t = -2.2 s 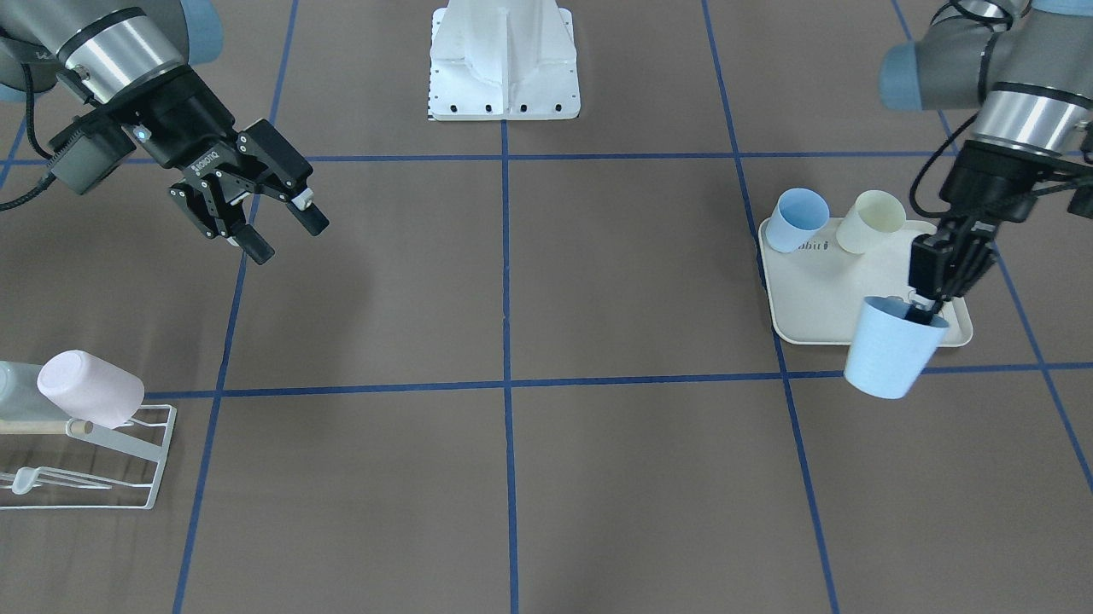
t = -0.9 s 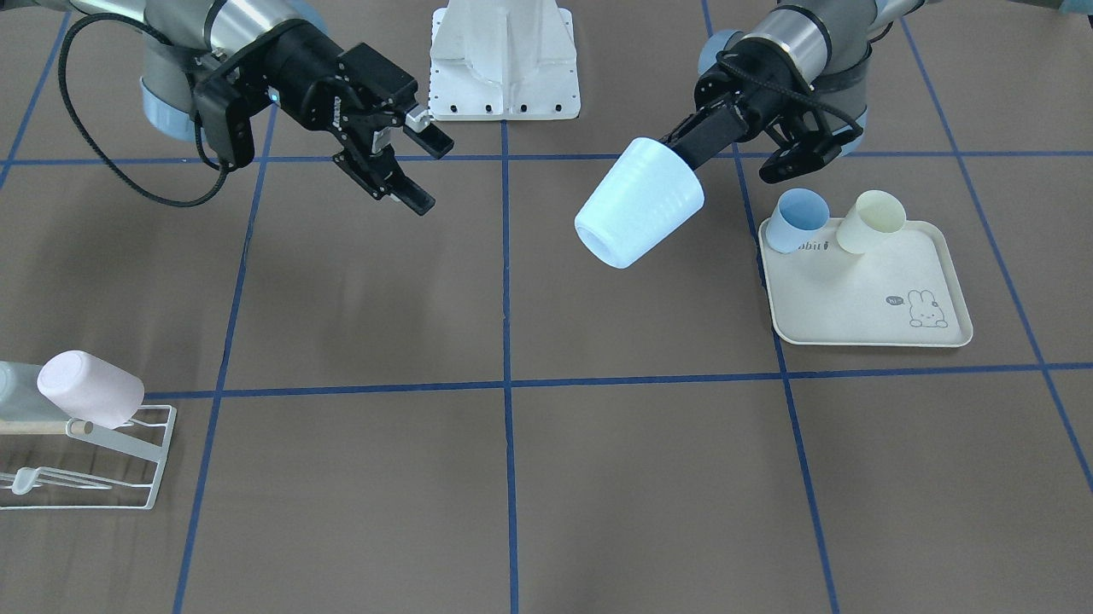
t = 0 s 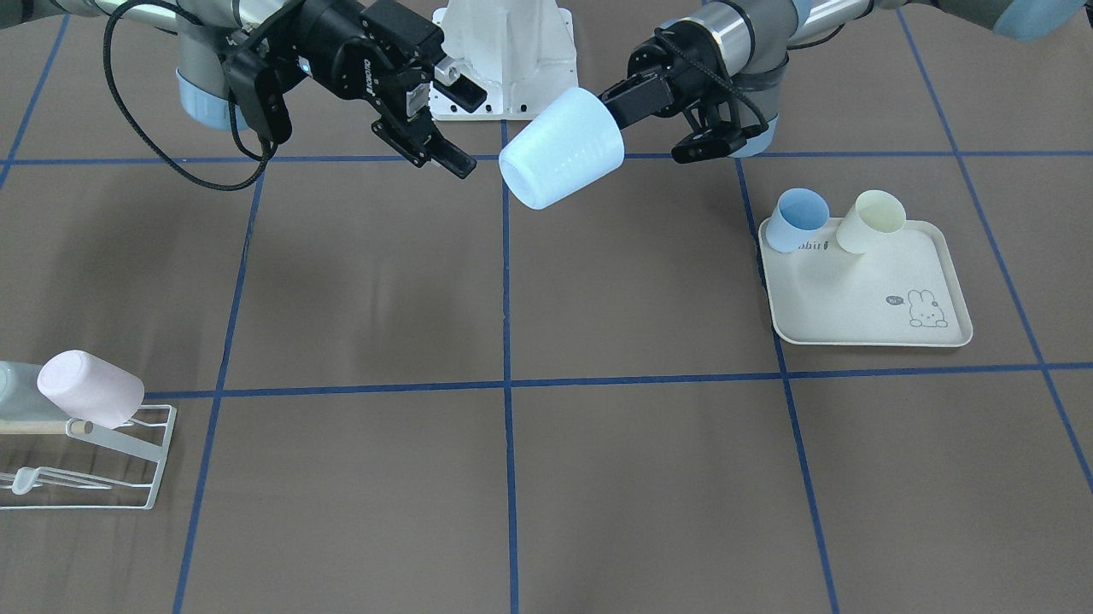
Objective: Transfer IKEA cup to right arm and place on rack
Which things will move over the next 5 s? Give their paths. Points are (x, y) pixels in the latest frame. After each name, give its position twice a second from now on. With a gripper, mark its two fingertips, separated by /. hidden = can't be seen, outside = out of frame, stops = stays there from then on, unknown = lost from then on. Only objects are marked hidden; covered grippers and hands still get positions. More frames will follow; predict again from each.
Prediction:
light blue cup: (562, 148) (535, 137) (509, 126) (485, 116) (483, 118) (478, 123) (453, 146) (357, 231) (302, 280) hidden hidden
robot's left gripper: (554, 150)/(555, 149) (518, 131)/(519, 131) (495, 123)/(496, 123) (482, 116)/(483, 116) (479, 114)/(481, 114) (471, 113)/(489, 102) (476, 109)/(509, 86) (483, 114)/(510, 76) (496, 141)/(503, 86) (511, 189)/(490, 134) (555, 205)/(519, 151)
robot's right gripper: (480, 107)/(471, 169) (480, 107)/(471, 169) (480, 108)/(471, 169) (483, 107)/(474, 168) (483, 113)/(476, 167) (483, 135)/(480, 175) (462, 145)/(461, 187) (371, 209)/(372, 252) (233, 350)/(208, 374) (36, 436)/outside outside

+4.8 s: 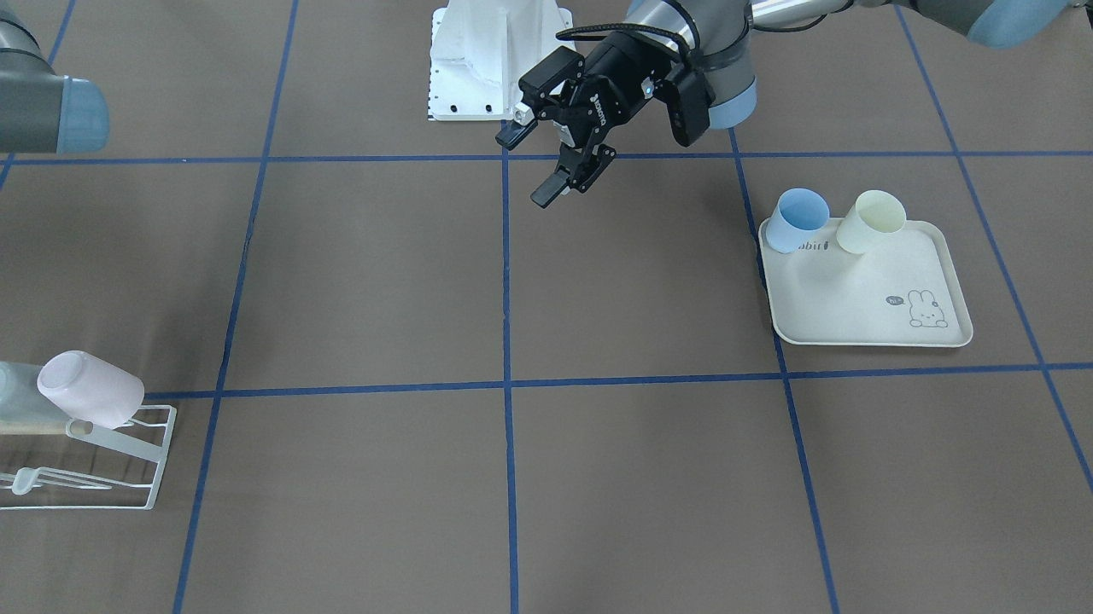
robot's left gripper: (533, 203)/(502, 149) (587, 213)/(544, 163) (654, 214)/(603, 169) (675, 211)/(623, 167) (681, 208)/(629, 164) (682, 205)/(630, 160) (684, 201)/(632, 156) (688, 202)/(637, 156) (743, 205)/(683, 161) (892, 229)/(817, 202) (1007, 238)/(927, 218)

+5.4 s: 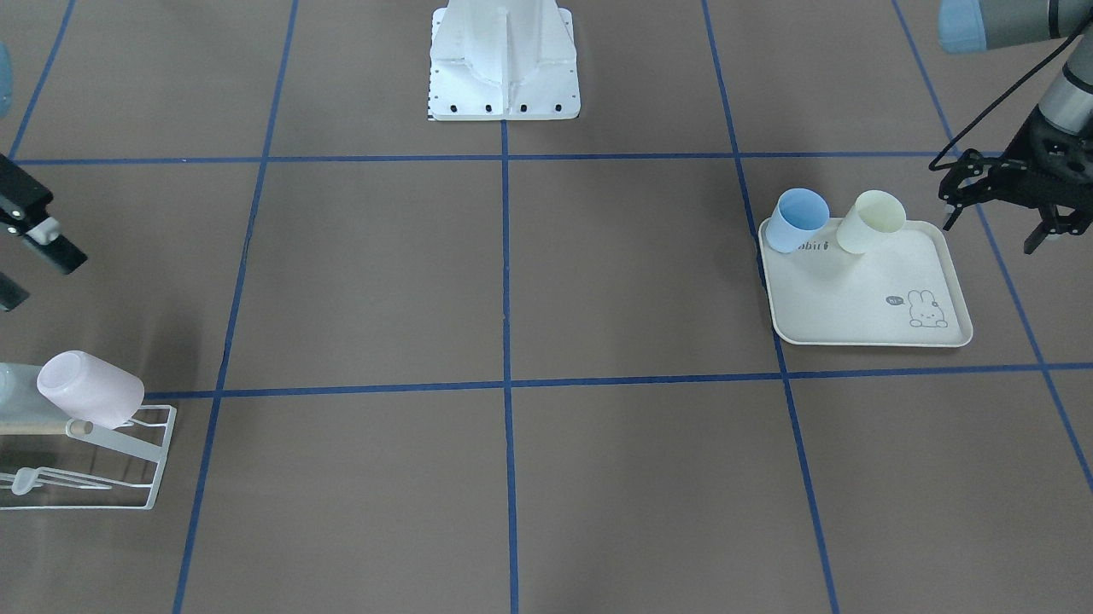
cream cup: (869, 222) (869, 222) (869, 222) (870, 221) (870, 219) (871, 217) (926, 224) (1001, 275) (989, 313) (847, 295) (695, 266)
robot's left gripper: (1023, 249)/(948, 227) (1004, 247)/(936, 225) (952, 238)/(893, 213) (932, 241)/(882, 218) (918, 239)/(880, 220) (898, 227)/(891, 224) (952, 223)/(951, 223) (1037, 263)/(1035, 263) (1029, 293)/(1028, 293) (866, 293)/(866, 293) (710, 246)/(709, 246)
robot's right gripper: (78, 268)/(22, 303) (173, 246)/(126, 282) (183, 242)/(137, 277) (184, 238)/(138, 275) (185, 236)/(138, 274) (186, 236)/(139, 274) (187, 234)/(141, 273) (195, 236)/(149, 273) (228, 237)/(188, 272) (287, 216)/(266, 258) (334, 186)/(325, 236)

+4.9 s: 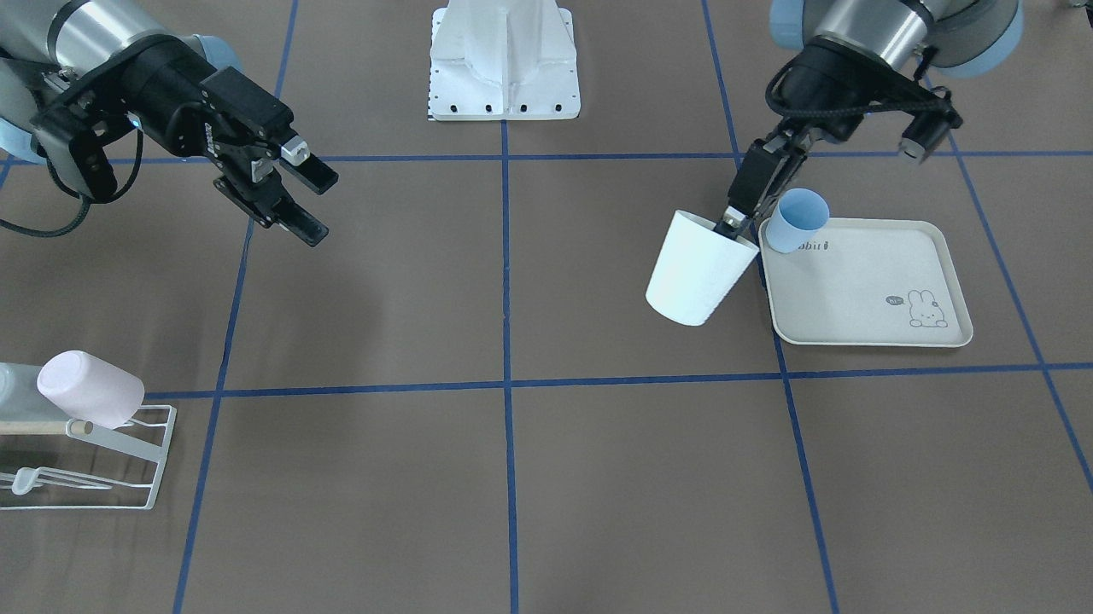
cream cup: (699, 269) (660, 236) (621, 203) (583, 172) (549, 163) (516, 155) (487, 147) (479, 140) (471, 133) (449, 138) (416, 154)
robot's left gripper: (720, 251)/(720, 251) (633, 209)/(633, 208) (595, 181)/(596, 180) (573, 164)/(574, 164) (535, 153)/(535, 153) (507, 156)/(507, 156) (482, 140)/(483, 140) (469, 129)/(469, 128) (468, 127)/(469, 127) (463, 124)/(488, 112) (470, 115)/(504, 91)
robot's right gripper: (331, 189)/(321, 238) (362, 168)/(354, 222) (437, 134)/(431, 192) (461, 120)/(457, 179) (467, 126)/(462, 183) (473, 125)/(468, 182) (475, 130)/(469, 185) (476, 136)/(469, 189) (479, 146)/(473, 189) (480, 148)/(475, 188) (436, 167)/(435, 209)

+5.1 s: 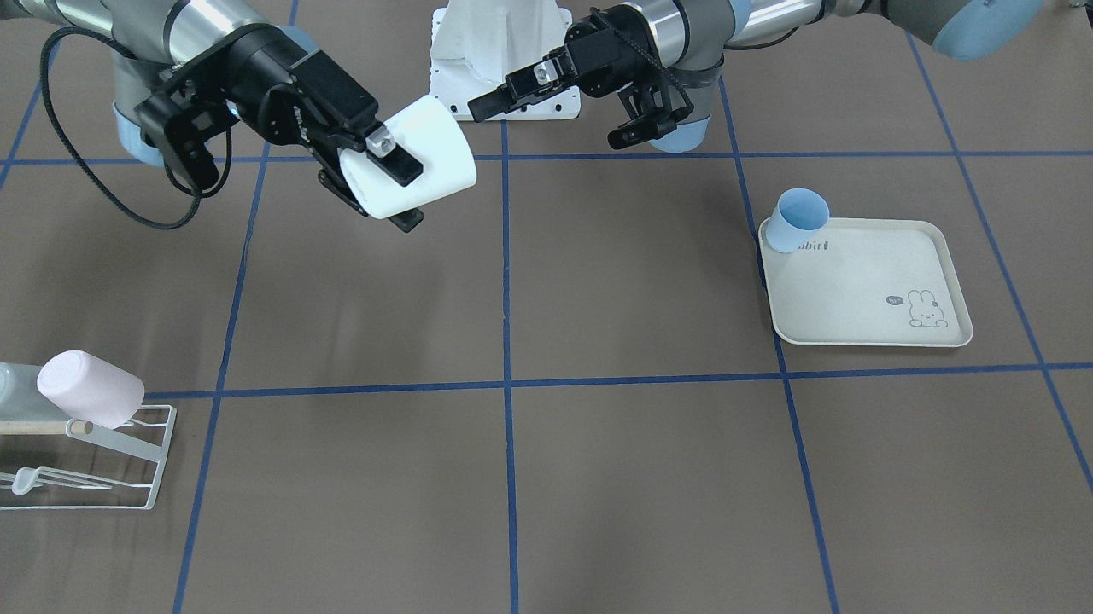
cream cup: (410, 157) (290, 257) hidden hidden hidden hidden hidden hidden hidden hidden hidden
robot's left gripper: (472, 113)/(507, 89) (518, 117)/(548, 74) (578, 155)/(584, 103) (661, 183)/(644, 136) (745, 191)/(716, 151) (802, 192)/(770, 155) stops
robot's right gripper: (419, 177)/(419, 220) (311, 268)/(301, 307) (160, 384)/(123, 403) outside outside outside outside outside outside outside outside

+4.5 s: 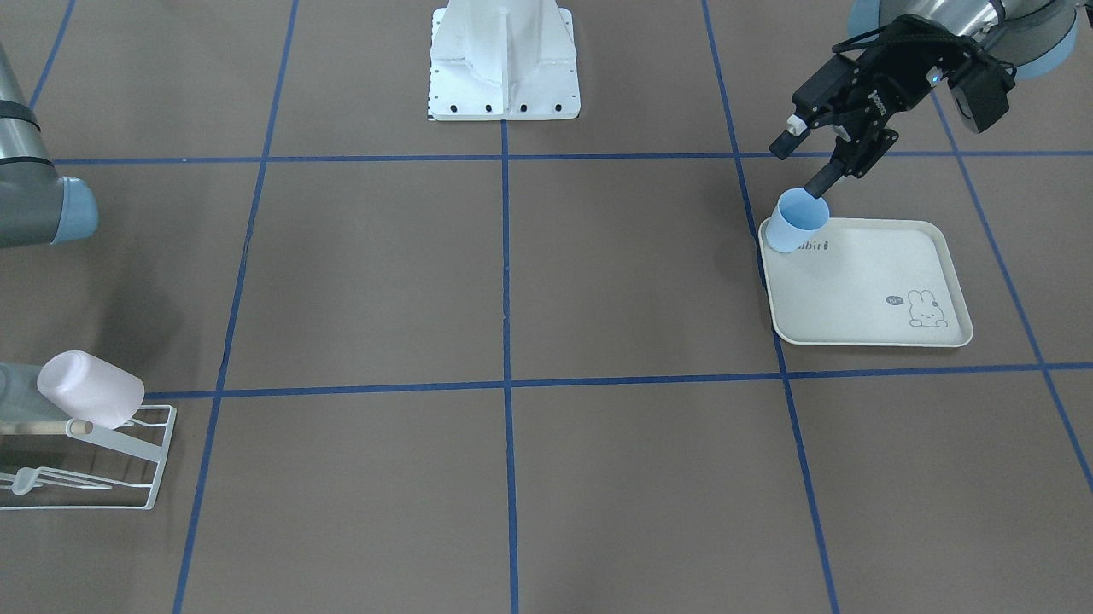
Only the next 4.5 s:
robot's left gripper: (807, 195)/(774, 158) (806, 194)/(774, 158) (806, 193)/(774, 156) (808, 190)/(776, 153) (843, 196)/(805, 161) (891, 212)/(841, 190) (886, 225)/(825, 211) (872, 225)/(813, 209) (858, 226)/(801, 211) (847, 224)/(798, 210)
robot's right gripper: outside outside outside outside outside outside (55, 306)/(1, 342) (192, 255)/(149, 295) (240, 247)/(196, 287) (246, 245)/(202, 286)

